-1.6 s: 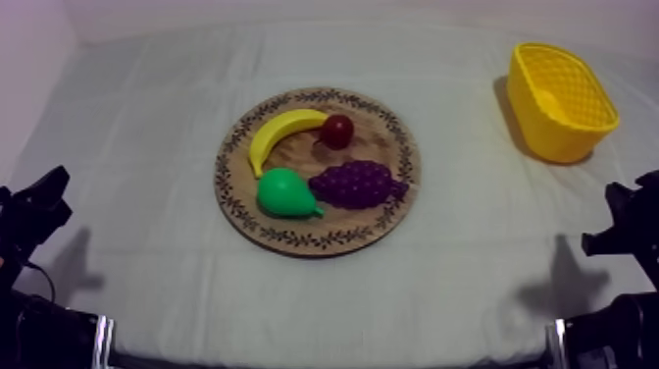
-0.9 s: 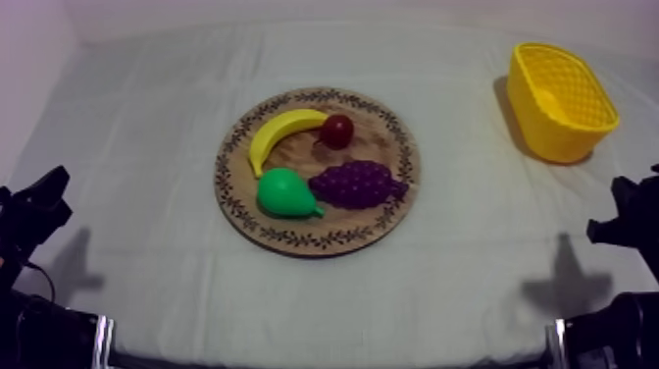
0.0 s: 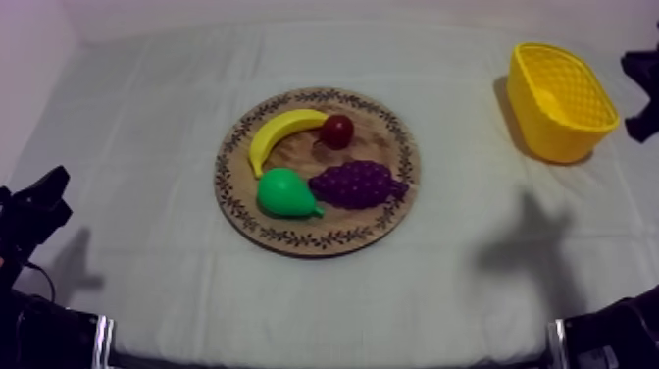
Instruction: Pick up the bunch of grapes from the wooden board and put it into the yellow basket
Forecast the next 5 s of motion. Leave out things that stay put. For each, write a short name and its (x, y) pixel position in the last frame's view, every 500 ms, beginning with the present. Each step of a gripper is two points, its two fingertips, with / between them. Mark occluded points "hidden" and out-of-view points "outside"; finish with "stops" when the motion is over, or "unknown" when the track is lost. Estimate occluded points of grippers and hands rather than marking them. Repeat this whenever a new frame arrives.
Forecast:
robot's right gripper: (633, 64)/(634, 64) outside outside (430, 8)/(431, 8) (391, 60)/(393, 55) (376, 107)/(388, 66) (369, 128)/(386, 65) (366, 170)/(383, 113) (364, 195)/(379, 143) (360, 202)/(375, 154) (358, 192)/(369, 156)

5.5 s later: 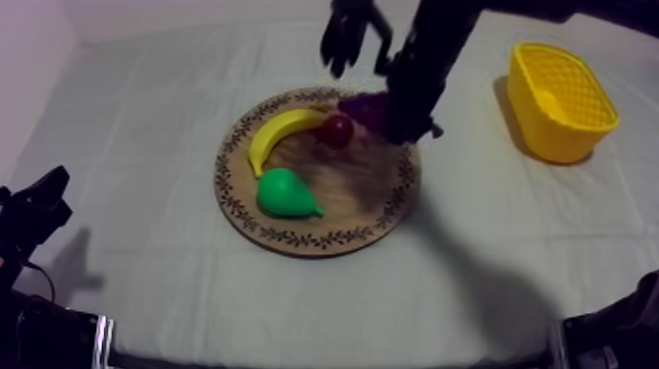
purple bunch of grapes: (387, 115) (496, 8) (600, 2) (612, 40) (578, 68) (559, 105) (555, 112) stops
robot's right gripper: (391, 132)/(407, 95) (486, 14)/outside outside (601, 38)/(634, 42) (565, 65)/(597, 68) (544, 87)/(582, 89) (550, 72)/(596, 71) (596, 48)/(640, 49) (637, 79)/outside (630, 145)/outside (618, 177)/(626, 176)

